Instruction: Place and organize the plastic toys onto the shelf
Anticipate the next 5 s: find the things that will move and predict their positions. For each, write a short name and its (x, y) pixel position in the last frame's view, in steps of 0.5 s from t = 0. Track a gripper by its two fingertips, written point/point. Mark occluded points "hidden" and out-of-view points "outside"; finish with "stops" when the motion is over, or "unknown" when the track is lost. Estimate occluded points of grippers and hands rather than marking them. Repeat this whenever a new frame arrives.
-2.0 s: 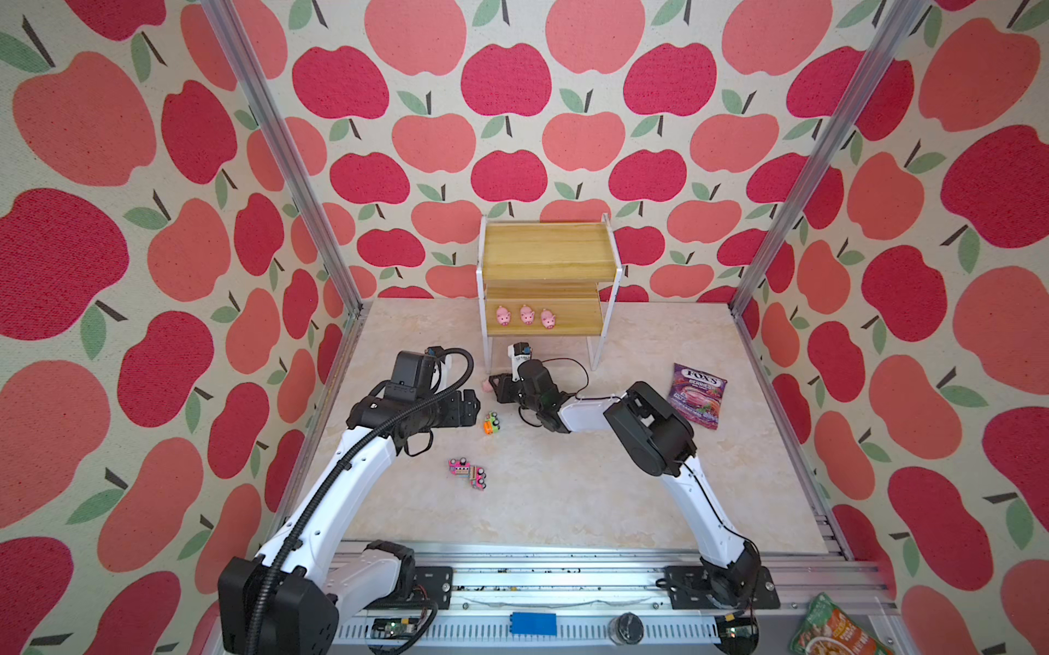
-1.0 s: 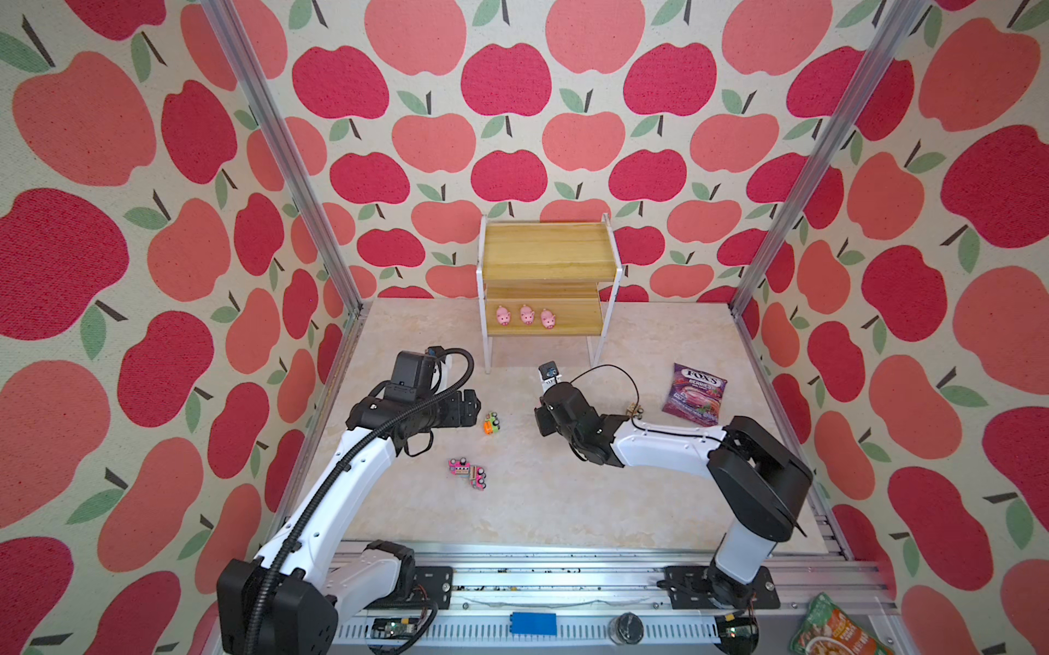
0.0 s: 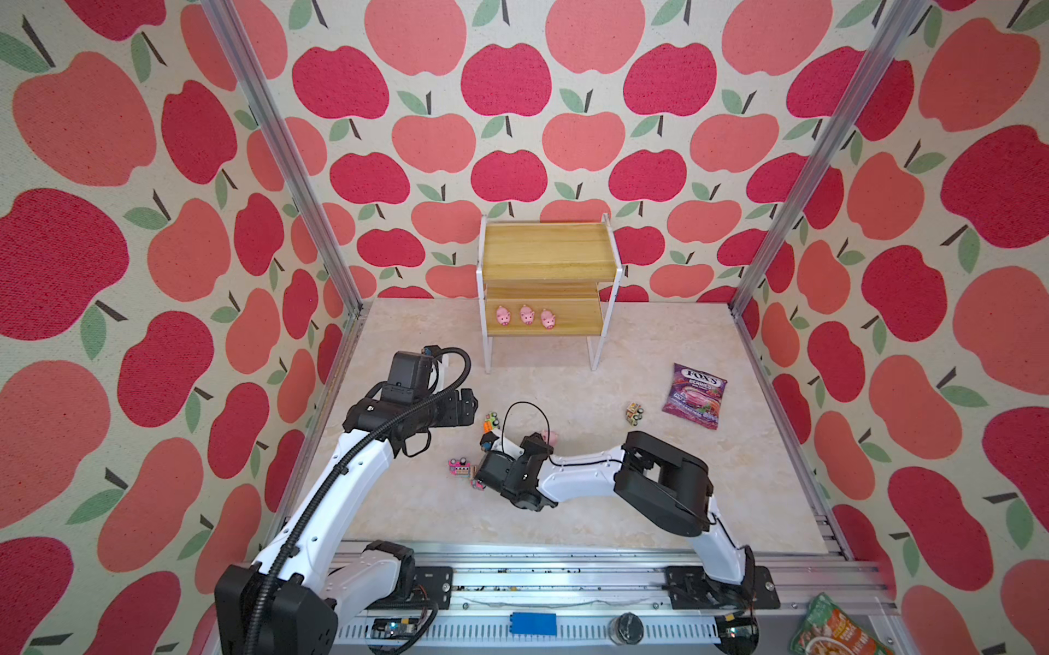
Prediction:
pink toy pig: (547, 440) (547, 442) (543, 444) (543, 444) (541, 438) (539, 434) hidden hidden hidden (547, 421) (557, 404)
robot's right gripper: (535, 440)/(538, 434) (525, 458)/(535, 443) (554, 449)/(570, 442) (553, 459)/(568, 456) (547, 432)/(565, 428) (549, 413)/(574, 407) (524, 438)/(552, 432) (523, 437)/(547, 433) (527, 437)/(539, 434) (540, 428)/(548, 425) (552, 411)/(559, 407)

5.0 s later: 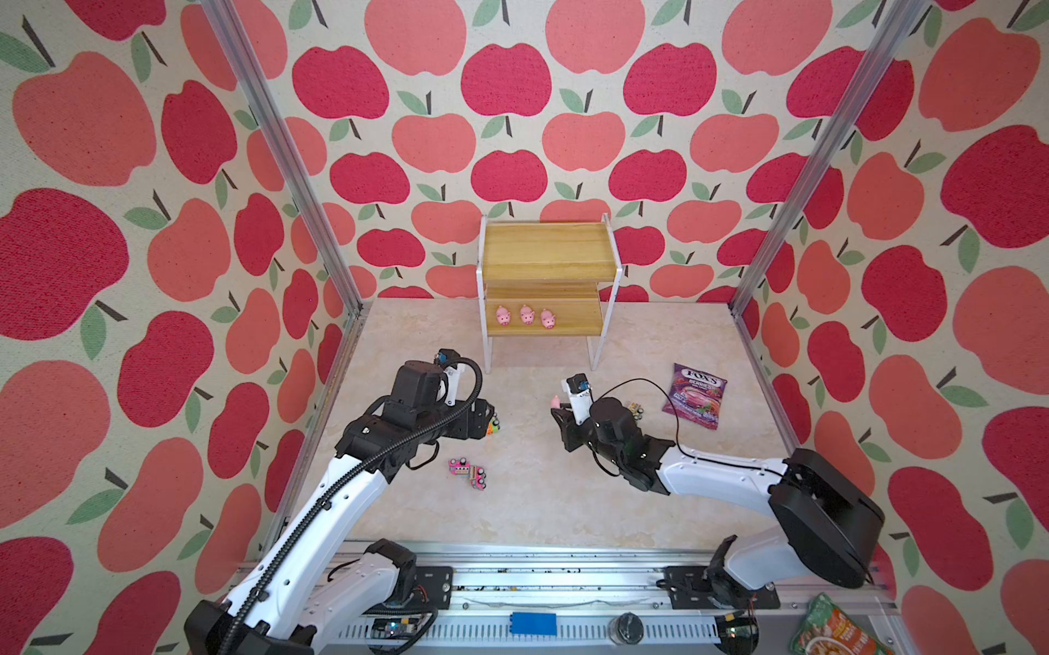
pink toy pig: (557, 404) (564, 355) (567, 339) (567, 332) hidden hidden hidden hidden hidden (572, 313) (572, 313)
robot's right gripper: (552, 411)/(559, 407) (560, 356)/(568, 352) (565, 336)/(573, 332) (566, 325)/(575, 322) (563, 315)/(572, 311) (568, 314)/(579, 310) (564, 316)/(578, 311) (561, 319)/(584, 311) (561, 331)/(590, 317) (561, 365)/(587, 345) (574, 415)/(598, 397)

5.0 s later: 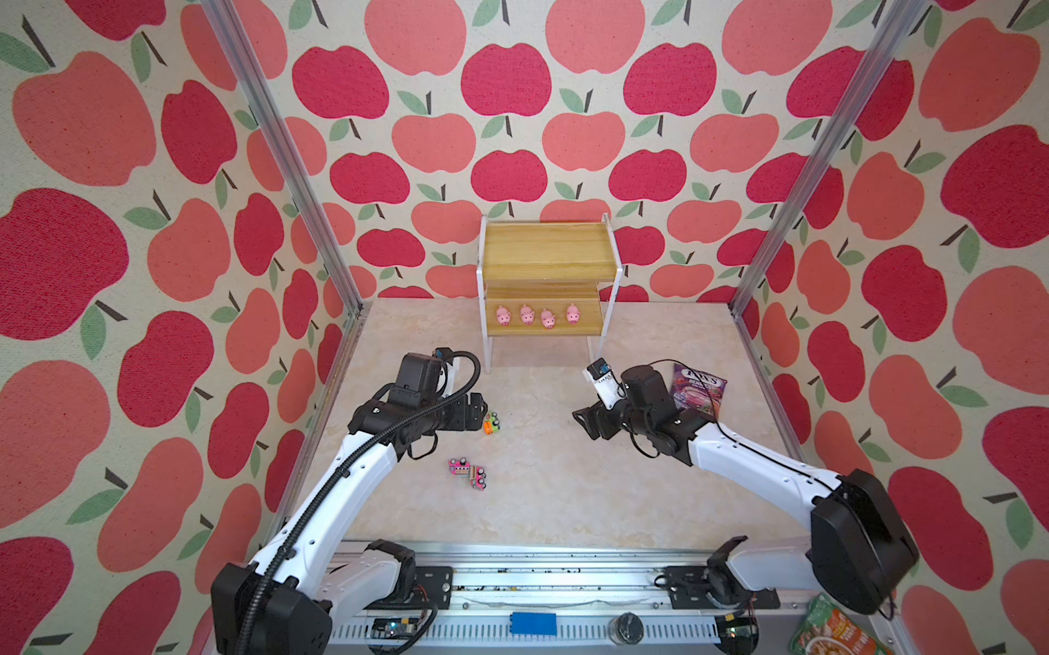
robot's left gripper: (448, 407)/(486, 408) (448, 421)/(485, 419) (470, 423)/(507, 427) (475, 419)/(512, 427) (465, 407)/(503, 413) (458, 402)/(496, 405) stops
robot's right gripper: (574, 415)/(598, 397) (593, 418)/(619, 410) (619, 415)/(646, 415) (623, 415)/(643, 418) (621, 409)/(632, 411) (562, 418)/(571, 418) (548, 415)/(558, 419) (572, 412)/(586, 420) (541, 407)/(564, 406) (547, 411)/(565, 409) (552, 404)/(563, 403)

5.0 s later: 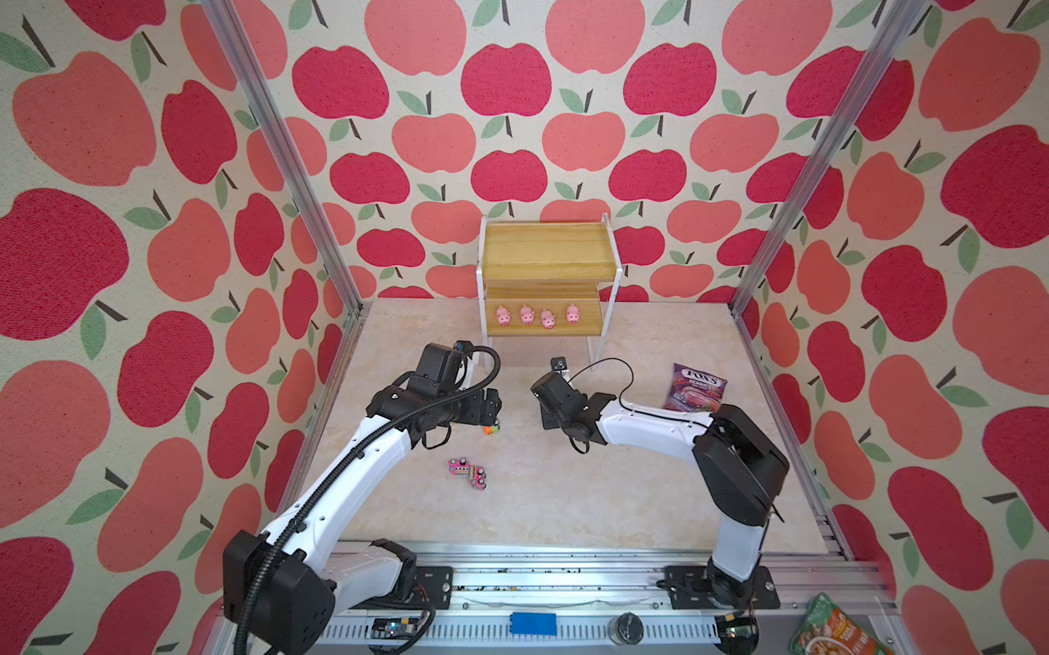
green and brown toy truck: hidden (584, 275) (585, 244) hidden hidden (598, 254) stops
robot's left gripper: (462, 400)/(500, 404) (457, 397)/(495, 400) (468, 401)/(506, 407) (482, 405)/(518, 416) (485, 403)/(520, 416) (478, 393)/(515, 405) (418, 377)/(461, 370) (400, 423)/(435, 397) (415, 435)/(446, 406) (417, 430)/(447, 403) (426, 406)/(461, 388)
robot's right gripper: (552, 404)/(563, 403) (577, 277)/(591, 275) (584, 243)/(597, 241) (597, 241)/(610, 239) (592, 248)/(604, 247) (585, 231)/(612, 229) (603, 276)/(643, 262) (523, 434)/(546, 407) (483, 435)/(507, 416) (478, 429)/(500, 417) (485, 428)/(498, 422)

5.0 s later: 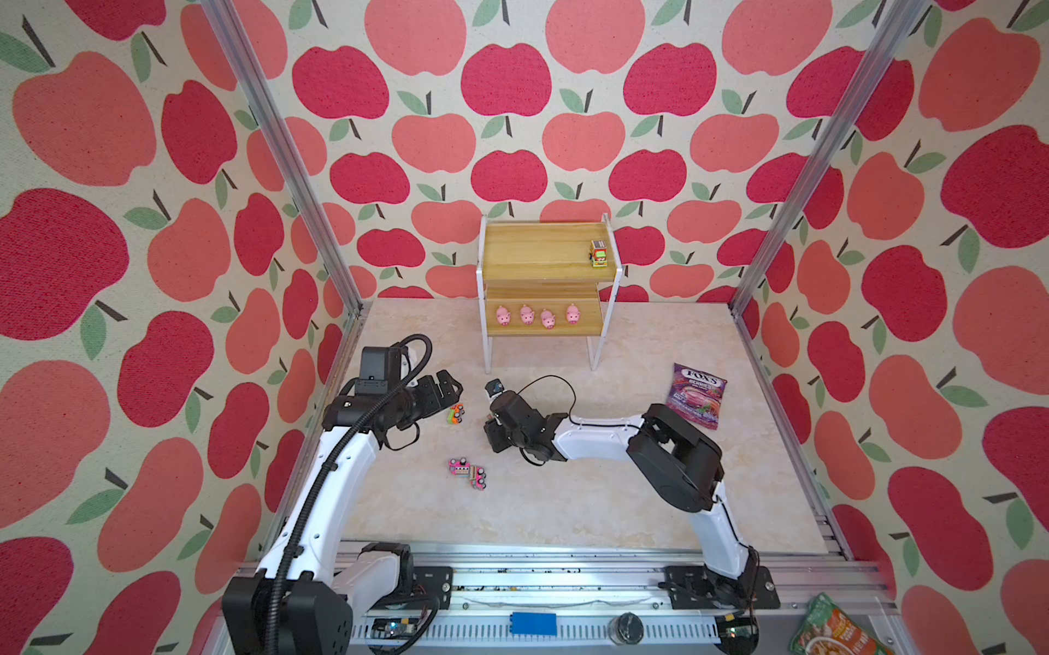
orange and green toy truck: hidden (505, 434) (528, 432) (531, 426) (531, 426) (531, 426) (532, 432) (535, 444) (536, 438) (536, 424) (536, 410)
robot's right gripper: (485, 428)/(498, 422) (496, 435)/(507, 434) (518, 431)/(526, 437) (552, 421)/(564, 434) (533, 420)/(555, 411) (527, 431)/(543, 417) (528, 433)/(535, 425) (533, 455)/(539, 445) (535, 464)/(546, 446) (540, 443)/(553, 427) (531, 418)/(548, 402)

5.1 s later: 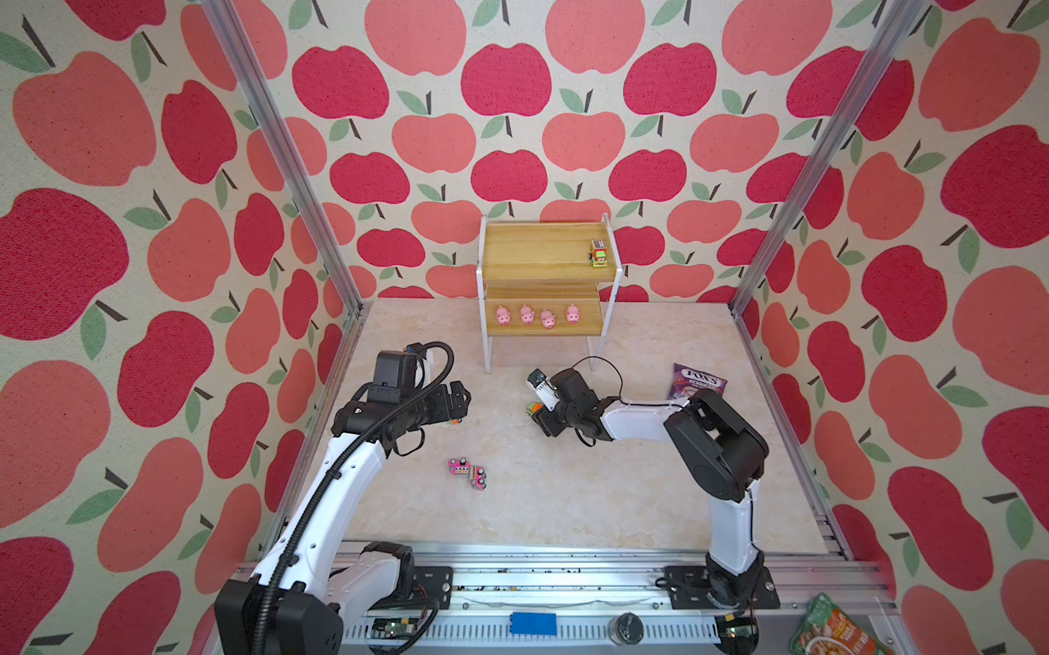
orange and green toy truck: (536, 408) (541, 408) (543, 407) (540, 403) (535, 402) (534, 404) hidden hidden hidden hidden (574, 267)
robot's right gripper: (534, 418)/(551, 403) (541, 418)/(559, 403) (548, 422)/(569, 406) (550, 406)/(572, 395) (543, 398)/(568, 388) (530, 390)/(558, 384) (525, 406)/(550, 405) (527, 405)/(543, 406) (530, 406)/(540, 406) (537, 371)/(548, 369) (567, 283)/(581, 279)

